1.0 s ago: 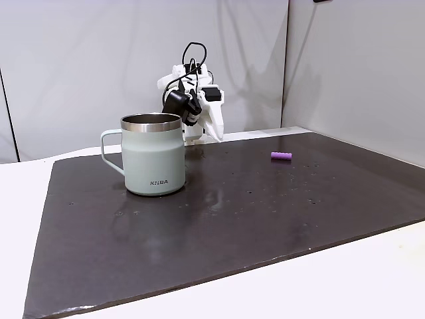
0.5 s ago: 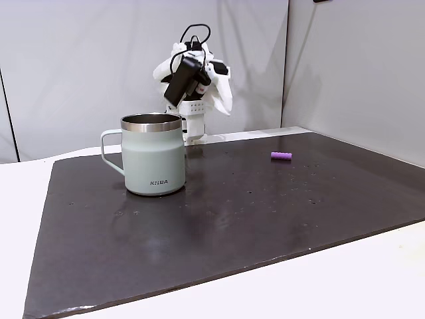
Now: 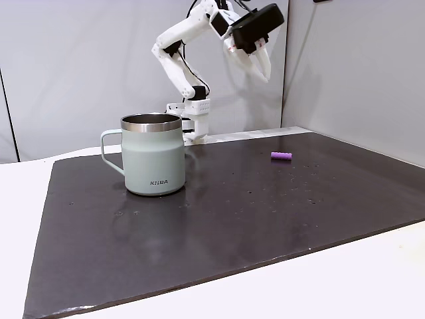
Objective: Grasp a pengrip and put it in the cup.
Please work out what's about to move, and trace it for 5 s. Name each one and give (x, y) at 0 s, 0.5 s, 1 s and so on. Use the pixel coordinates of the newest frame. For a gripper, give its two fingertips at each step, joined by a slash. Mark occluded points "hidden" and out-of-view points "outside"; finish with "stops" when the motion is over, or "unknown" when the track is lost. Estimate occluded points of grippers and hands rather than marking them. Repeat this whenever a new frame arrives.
purple pen grip: (281, 156) (281, 156) (281, 156) (281, 156) (281, 156) (281, 156) (280, 157) (262, 142) (239, 106) (210, 91) (178, 91)
white robot gripper: (266, 82)/(269, 80) (272, 99)/(280, 96) (275, 118)/(283, 113) (280, 143)/(284, 134) (276, 161)/(281, 150) (278, 161)/(281, 152) (280, 161)/(282, 155) (262, 146)/(266, 142) (237, 110)/(244, 107) (206, 92)/(219, 91) (171, 87)/(190, 88)

